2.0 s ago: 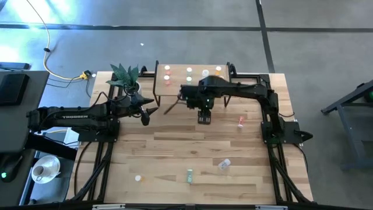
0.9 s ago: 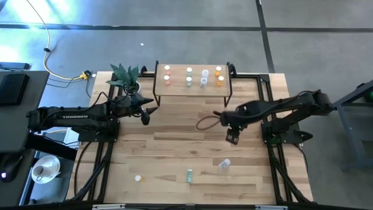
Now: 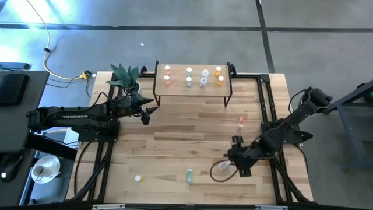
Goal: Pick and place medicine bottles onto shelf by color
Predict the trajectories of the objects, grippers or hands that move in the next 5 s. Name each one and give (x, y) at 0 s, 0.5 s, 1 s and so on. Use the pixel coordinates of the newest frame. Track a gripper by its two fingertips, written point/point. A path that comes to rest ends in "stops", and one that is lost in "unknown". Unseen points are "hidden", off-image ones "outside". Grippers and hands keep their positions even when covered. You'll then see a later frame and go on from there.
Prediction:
white medicine bottle: (224, 164) hidden hidden hidden hidden (200, 144) (198, 127) stops
robot's left gripper: (154, 100)/(158, 107) (154, 100)/(158, 107) (154, 100)/(158, 107) (154, 100)/(158, 107) (154, 101)/(158, 108) (158, 105)/(160, 112) (166, 110)/(167, 117) (179, 118)/(179, 126) (194, 125)/(194, 133) (195, 123)/(196, 130) (195, 124)/(195, 129)
robot's right gripper: (230, 164)/(229, 156) (226, 170)/(224, 163) (226, 170)/(224, 163) (226, 169)/(225, 164) (207, 162)/(205, 157) (198, 144)/(196, 141) (196, 127)/(193, 126) stops

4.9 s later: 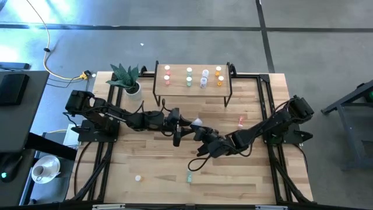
white medicine bottle: (196, 124) (196, 124) (196, 124) (196, 123) (196, 111) (195, 104) (195, 112) (196, 120) (196, 128) stops
robot's left gripper: (195, 124)/(195, 129) (195, 124)/(195, 129) (195, 123)/(195, 129) (195, 123)/(195, 128) (195, 111)/(195, 117) (194, 104)/(195, 110) (194, 104)/(195, 110) (195, 112)/(195, 118) (195, 128)/(193, 135) (195, 130)/(194, 137) (195, 127)/(195, 134)
robot's right gripper: (194, 126)/(191, 126) (194, 127)/(190, 125) (193, 128)/(191, 125) (195, 132)/(193, 128) (197, 117)/(198, 112) (207, 91)/(213, 84) (199, 95)/(204, 86) (199, 104)/(202, 95) (206, 122)/(206, 113) (201, 134)/(200, 125) (198, 134)/(197, 124)

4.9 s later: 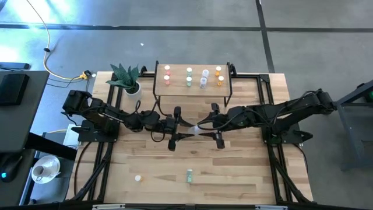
white medicine bottle: (195, 131) (194, 130) (197, 127) (201, 117) (203, 90) (200, 80) (200, 82) (203, 82) (206, 82) (208, 78) hidden
robot's left gripper: (195, 128)/(194, 135) (195, 126)/(195, 133) (196, 121)/(195, 131) (188, 115)/(189, 126) (181, 108)/(183, 119) (179, 103)/(182, 113) stops
robot's right gripper: (198, 134)/(197, 124) (197, 132)/(196, 127) (196, 131)/(196, 125) (202, 125)/(203, 120) (201, 89)/(203, 85) (195, 82)/(198, 78) (197, 84)/(200, 80) (200, 83)/(203, 79) (202, 84)/(205, 80) (207, 81)/(210, 77) (205, 90)/(208, 86)

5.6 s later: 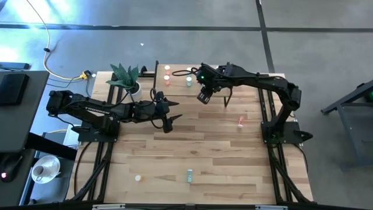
robot's left gripper: (179, 104)/(182, 114) (179, 104)/(182, 114) (179, 104)/(182, 114) (179, 108)/(181, 119) (170, 116)/(171, 127) (159, 132)/(159, 143) (145, 152)/(144, 162) (135, 166)/(134, 177) (134, 175)/(134, 185) (139, 174)/(140, 184) (141, 173)/(142, 182)
robot's right gripper: (204, 91)/(207, 87) (203, 91)/(207, 86) (204, 89)/(208, 83) (207, 93)/(211, 86) (215, 112)/(217, 105) (219, 128)/(220, 120) (214, 136)/(215, 128) (208, 135)/(209, 127) (207, 134)/(207, 126) stops

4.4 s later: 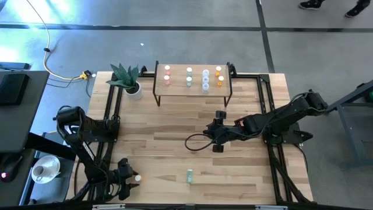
orange bottle with white cap: (139, 178) (139, 178) (140, 177) (142, 174) (155, 169) (167, 164) (179, 160) (187, 157) (189, 153) (194, 148) (194, 147)
robot's left gripper: (138, 174)/(139, 184) (141, 173)/(142, 183) (141, 175)/(142, 181) (144, 174)/(144, 177) (150, 167)/(150, 171) (164, 164)/(164, 168) (183, 155)/(182, 159) (189, 156)/(188, 160) (194, 151)/(194, 155) (196, 148)/(196, 152) (197, 147)/(196, 151)
robot's right gripper: (206, 134)/(206, 126) (204, 135)/(205, 127) (204, 135)/(205, 127) (204, 135)/(204, 127) (199, 143)/(199, 135) (196, 144)/(196, 135) (197, 151)/(196, 140) (192, 157)/(190, 147) (191, 158)/(190, 147) (191, 154)/(191, 143) (192, 151)/(192, 146)

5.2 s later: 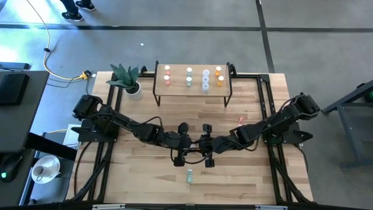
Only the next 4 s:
orange bottle with white cap: (195, 147) (196, 146) (202, 136) (217, 112) (227, 95) (225, 92) (223, 90) stops
robot's left gripper: (197, 145)/(197, 149) (197, 145)/(196, 151) (191, 141)/(190, 150) (186, 133)/(185, 142) (183, 126)/(183, 135) (178, 124)/(178, 133) stops
robot's right gripper: (192, 150)/(192, 146) (192, 151)/(192, 146) (197, 142)/(198, 138) (215, 109)/(217, 105) (226, 92)/(230, 89) (223, 96)/(226, 93) (219, 88)/(222, 86) stops

